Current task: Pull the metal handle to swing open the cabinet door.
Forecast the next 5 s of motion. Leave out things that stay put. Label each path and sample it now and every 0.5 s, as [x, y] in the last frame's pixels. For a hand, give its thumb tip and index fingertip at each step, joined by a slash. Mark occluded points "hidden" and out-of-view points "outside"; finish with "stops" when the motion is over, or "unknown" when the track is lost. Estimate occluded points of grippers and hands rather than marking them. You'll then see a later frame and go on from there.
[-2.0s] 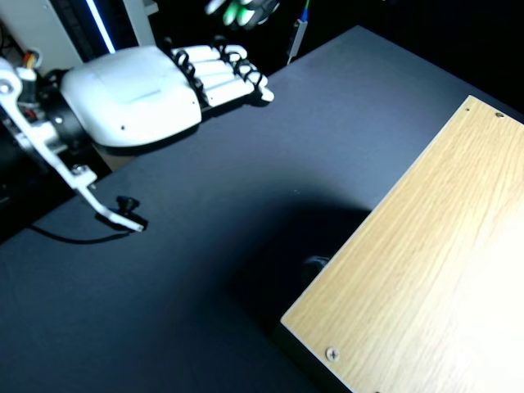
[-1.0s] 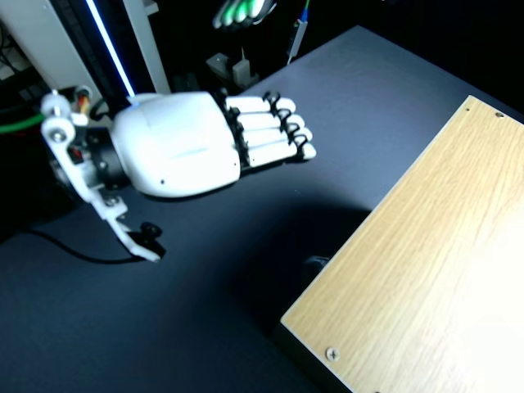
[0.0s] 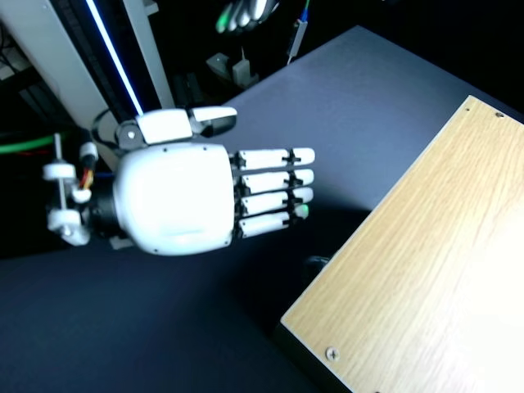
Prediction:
left robot hand: [236, 113]/[314, 155] [253, 127]/[332, 185] [250, 139]/[331, 204] [231, 145]/[309, 208] [232, 176]/[300, 242] [232, 196]/[291, 264] [238, 207]/[291, 270] [250, 204]/[297, 262] [245, 203]/[296, 264] [239, 203]/[294, 267] [237, 205]/[291, 269]

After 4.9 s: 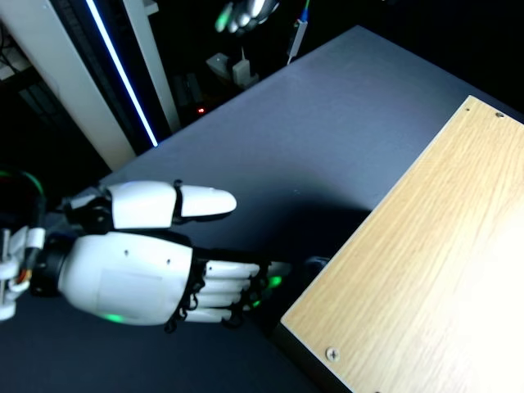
brown cabinet door with metal handle: [350, 239] [350, 239] [350, 239] [350, 239] [350, 239] [337, 229] [327, 210] [326, 207] stops
left robot hand: [235, 202]/[290, 268] [244, 214]/[295, 276] [254, 217]/[301, 281] [264, 214]/[309, 284] [267, 213]/[312, 281] [259, 202]/[304, 268] [242, 181]/[279, 241] [221, 169]/[269, 228] [202, 158]/[259, 216] [183, 158]/[244, 215] [159, 181]/[220, 238]
right robot hand: [265, 15]/[253, 16] [267, 15]/[256, 20] [267, 15]/[256, 20] [264, 16]/[254, 17] [258, 19]/[246, 8] [257, 20]/[246, 11] stops

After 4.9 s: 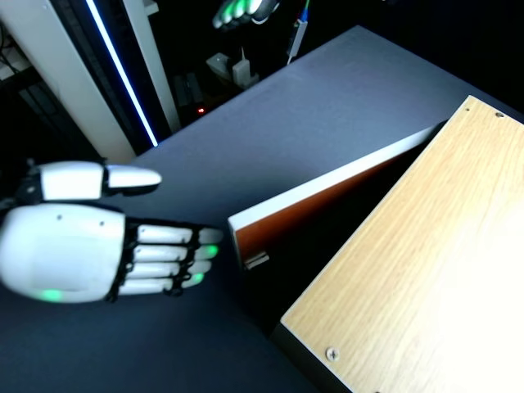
brown cabinet door with metal handle: [324, 204] [324, 204] [324, 204] [324, 204] [324, 204] [324, 203] [322, 200] [317, 187] [314, 169] [315, 152] [322, 137]
left robot hand: [161, 178]/[222, 236] [151, 194]/[214, 248] [150, 218]/[213, 272] [177, 230]/[237, 291] [203, 232]/[260, 297] [216, 220]/[272, 285] [228, 205]/[282, 270] [222, 181]/[280, 239] [211, 155]/[275, 201] [204, 129]/[271, 165] [194, 110]/[262, 137]

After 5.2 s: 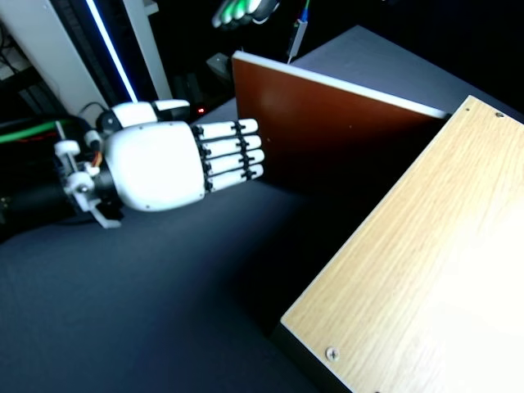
brown cabinet door with metal handle: [325, 132] [331, 126] [334, 124] [338, 120] [343, 117] [347, 115] stops
left robot hand: [188, 104]/[256, 125] [190, 91]/[255, 104] [199, 84]/[263, 96] [212, 81]/[273, 91] [222, 77]/[281, 84] [227, 75]/[285, 82] [229, 79]/[287, 87] [229, 97]/[288, 107] [232, 120]/[292, 135] [241, 133]/[305, 152] [239, 124]/[306, 142]

